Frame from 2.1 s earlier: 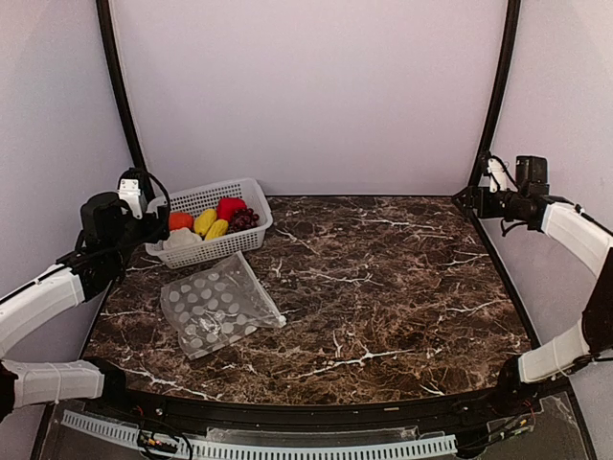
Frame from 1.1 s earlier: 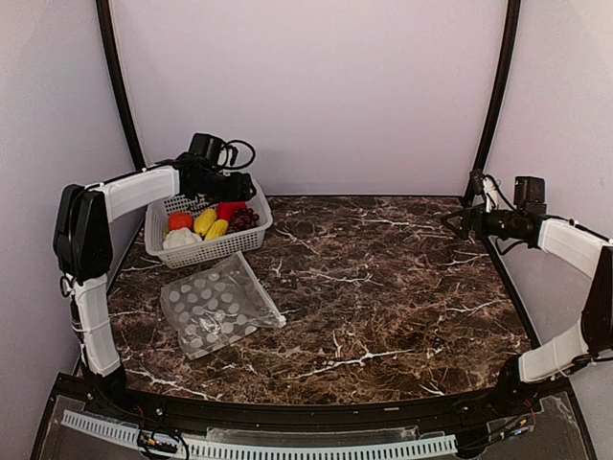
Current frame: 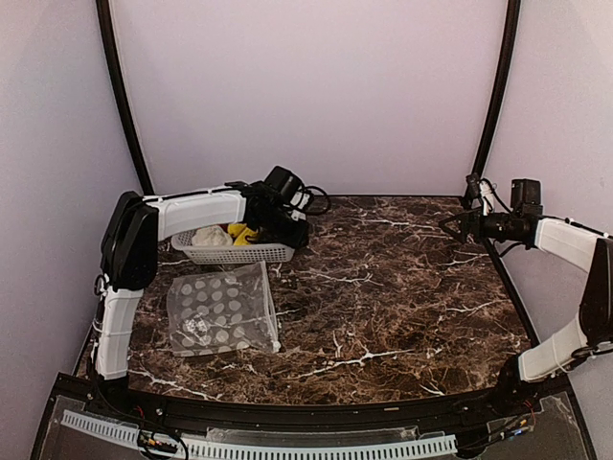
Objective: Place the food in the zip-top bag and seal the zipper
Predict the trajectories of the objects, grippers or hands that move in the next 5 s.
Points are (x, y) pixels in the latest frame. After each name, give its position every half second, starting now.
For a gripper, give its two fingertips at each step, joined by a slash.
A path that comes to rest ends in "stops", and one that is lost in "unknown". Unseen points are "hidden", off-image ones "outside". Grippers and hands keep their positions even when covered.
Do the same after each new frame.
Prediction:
white perforated plastic basket: (238, 230) (302, 248) (332, 263) (332, 263) (339, 262) (388, 259) (397, 258) stops
clear dotted zip-top bag: (222, 310) (225, 323) (225, 330) (225, 330) (225, 330) (225, 330) (225, 330) (225, 330) (225, 330) (225, 330) (224, 319)
white cauliflower: (211, 239) (266, 250) (291, 261) (291, 261) (298, 259) (353, 248) (365, 242) stops
yellow corn cob: (238, 226) (301, 249) (333, 264) (333, 264) (340, 263) (392, 260) (402, 260) stops
yellow corn cob: (246, 238) (295, 267) (322, 284) (322, 284) (328, 282) (377, 277) (384, 273) stops
small orange pumpkin: (216, 221) (290, 234) (323, 244) (323, 244) (329, 244) (387, 240) (401, 240) stops
red bell pepper: hidden (334, 247) (364, 274) (364, 274) (370, 274) (418, 278) (424, 280) stops
bunch of purple grapes: (270, 236) hidden (338, 299) (338, 299) (344, 298) (386, 294) stops
robot's left gripper: (300, 242)/(309, 245) (349, 311)/(356, 326) (282, 241)/(312, 258) (248, 270)/(280, 272) (248, 273)/(279, 275) (245, 268)/(275, 273) (249, 271)/(276, 283) (251, 316)/(271, 337) (249, 324)/(265, 344) (251, 327)/(265, 346) (247, 331)/(249, 334)
robot's right gripper: (441, 224)/(457, 218) (439, 207)/(452, 200) (387, 220)/(396, 213) (360, 228)/(368, 222) (362, 232)/(364, 231) (426, 240)/(428, 240) (436, 242)/(440, 243) (435, 225)/(449, 228) (436, 217)/(449, 220) stops

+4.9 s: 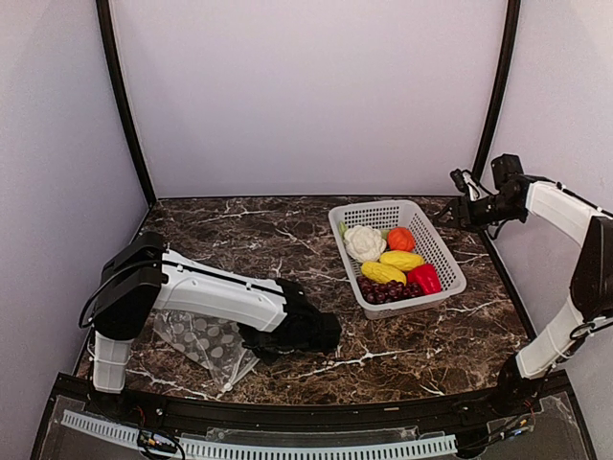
clear dotted zip-top bag: (223, 330) (225, 291) (262, 255) (270, 245) (270, 243) (271, 241) (267, 241) (262, 246) (259, 246) (248, 244) (251, 258)
robot's left gripper: (247, 331)/(253, 339) (246, 294)/(247, 294) (275, 245)/(276, 245) (286, 231)/(287, 231) (281, 223)/(282, 223) (272, 222)/(272, 222) (270, 224)/(270, 224) (266, 232)/(267, 232) (270, 233)/(271, 233) (250, 233)/(251, 233) (256, 252)/(257, 253)
robot's right gripper: (434, 221)/(447, 224) (433, 201)/(443, 200) (360, 197)/(367, 198) (318, 204)/(326, 210) (308, 227)/(312, 228) (316, 218)/(316, 218) (337, 175)/(347, 176) (386, 53)/(396, 64) (392, 77)/(398, 94) (403, 184)/(419, 174) (374, 232)/(389, 215)

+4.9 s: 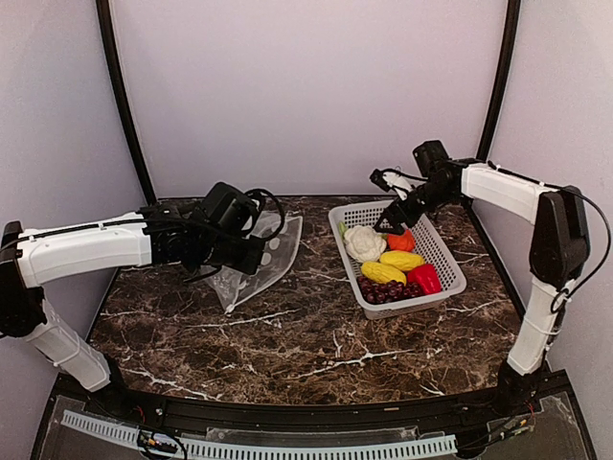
clear dotted zip-top bag: (251, 258) (251, 263) (251, 264) (257, 263) (267, 262) (276, 259) (280, 261) (286, 268) (289, 272) (289, 267) (294, 253)
white cauliflower: (363, 242) (362, 244) (361, 244) (372, 209) (350, 221) (332, 242) (326, 243) (317, 256) (295, 282) (272, 292) (281, 281)
robot's left gripper: (256, 252)/(257, 252) (258, 257)/(258, 257) (258, 258)/(258, 258) (267, 255)/(267, 255) (288, 249)/(289, 249) (297, 239)/(298, 239) (306, 232)/(306, 232) (314, 238)/(314, 238) (302, 236)/(303, 236) (294, 228)/(295, 228) (291, 227)/(291, 227)
robot's right gripper: (377, 229)/(391, 212) (365, 244)/(382, 226) (361, 246)/(371, 235) (377, 212)/(386, 201) (357, 220)/(359, 210) (340, 244)/(343, 237) (331, 237)/(338, 229) (313, 239)/(326, 227) (330, 209)/(345, 195) (333, 251)/(345, 246) (332, 242)/(332, 242)

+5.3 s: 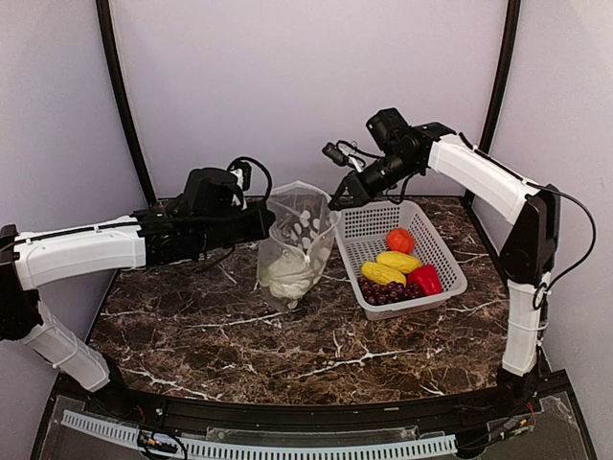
clear dotted zip-top bag: (297, 244) (284, 250) (275, 260) stops
white cauliflower: (287, 274) (272, 274) (256, 282) stops
yellow corn cob: (398, 262) (398, 262) (398, 262) (397, 260) (396, 258) (395, 260) (392, 261) (389, 259) (369, 246) (339, 229) (303, 248)
robot's left gripper: (273, 217)/(274, 217) (262, 202)/(262, 202) (277, 226)/(277, 226) (278, 232)/(278, 232) (277, 231)/(277, 231) (276, 231)/(276, 231) (278, 234)/(278, 234) stops
robot's right gripper: (330, 208)/(330, 208) (323, 198)/(329, 195) (382, 246)/(391, 239) (403, 264)/(411, 253) (400, 264)/(405, 255) (399, 237)/(403, 231) (397, 263)/(403, 253) (396, 276)/(403, 264) (396, 244)/(403, 233) (349, 258)/(348, 246) (307, 261)/(310, 258)

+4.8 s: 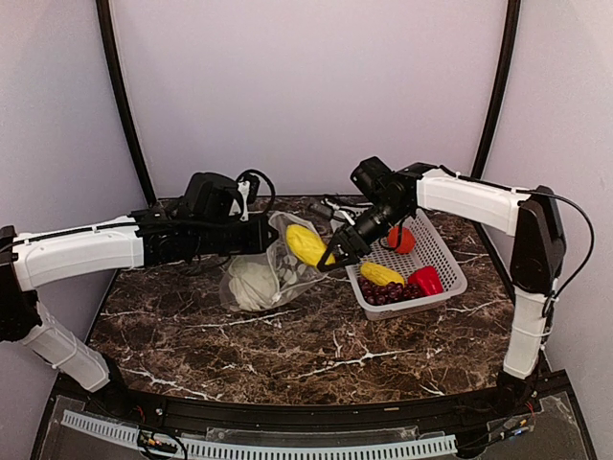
clear dotted zip-top bag: (276, 263) (272, 263) (271, 264) (270, 261) (269, 263) (280, 249) (267, 266) (268, 268) stops
white cauliflower: (254, 283) (254, 283) (254, 283) (251, 284) (251, 284) (272, 276) (240, 285) stops
yellow corn cob: (309, 246) (292, 250) (283, 248) (268, 276) (266, 282) (289, 271) (261, 283) (270, 291) stops
small orange pumpkin: (400, 240) (400, 240) (400, 240) (400, 240) (400, 240) (400, 240) (400, 240) (400, 240) (402, 236) (400, 236) (394, 216)
robot's left gripper: (276, 235)/(276, 235) (273, 235)/(274, 235) (273, 235)/(273, 235) (263, 227)/(264, 227) (259, 230)/(259, 230) (255, 228)/(255, 228) (272, 228)/(272, 228) (271, 232)/(272, 232) (263, 237)/(264, 237) stops
robot's right gripper: (320, 269)/(322, 263) (298, 268)/(304, 265) (287, 264)/(295, 264) (309, 247)/(319, 239) (313, 257)/(313, 257) (310, 230)/(311, 230) (349, 202)/(360, 196) (402, 229)/(414, 219) (392, 238)/(407, 225) (390, 239)/(403, 226) (386, 221)/(398, 209)

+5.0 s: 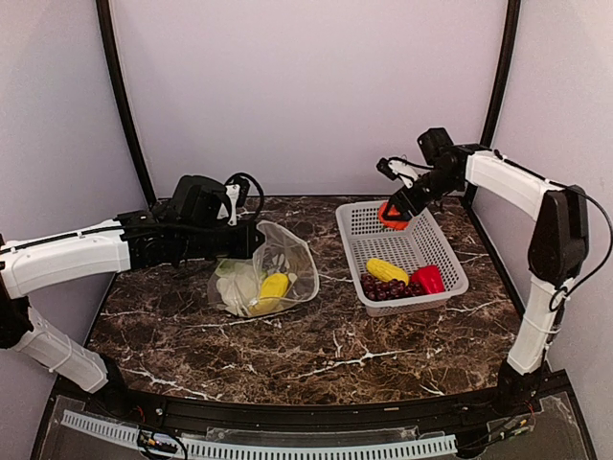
clear dotted zip-top bag: (266, 271) (266, 271) (265, 271) (261, 269) (259, 268) (260, 268) (263, 262) (275, 253) (285, 246) (289, 251) (288, 257)
white cauliflower: (240, 287) (240, 287) (240, 287) (238, 287) (236, 287) (235, 287) (242, 287) (271, 282) (284, 271) stops
yellow corn cob: (270, 293) (270, 293) (270, 291) (271, 286) (266, 284) (268, 285) (266, 274) (293, 272) (301, 265) (305, 269) (305, 275)
small orange pumpkin: (394, 215) (332, 235) (305, 254) (288, 247) (273, 278) (265, 287) (266, 283) (275, 281) (284, 277) (284, 281) (283, 285)
robot's left gripper: (263, 239)/(263, 239) (263, 238)/(264, 238) (263, 237)/(263, 237) (263, 238)/(263, 238) (251, 235)/(251, 235) (248, 237)/(249, 237) (245, 237)/(246, 237) (238, 225)/(238, 225) (260, 232)/(260, 232) (258, 237)/(258, 236) (261, 238)/(262, 238)
robot's right gripper: (384, 217)/(396, 206) (332, 236)/(329, 225) (301, 262)/(302, 253) (280, 248)/(288, 238) (272, 245)/(283, 233) (300, 250)/(308, 243) (302, 248)/(303, 248) (304, 227)/(305, 227) (308, 223)/(310, 221) (361, 220)/(368, 215) (384, 268)/(394, 261)

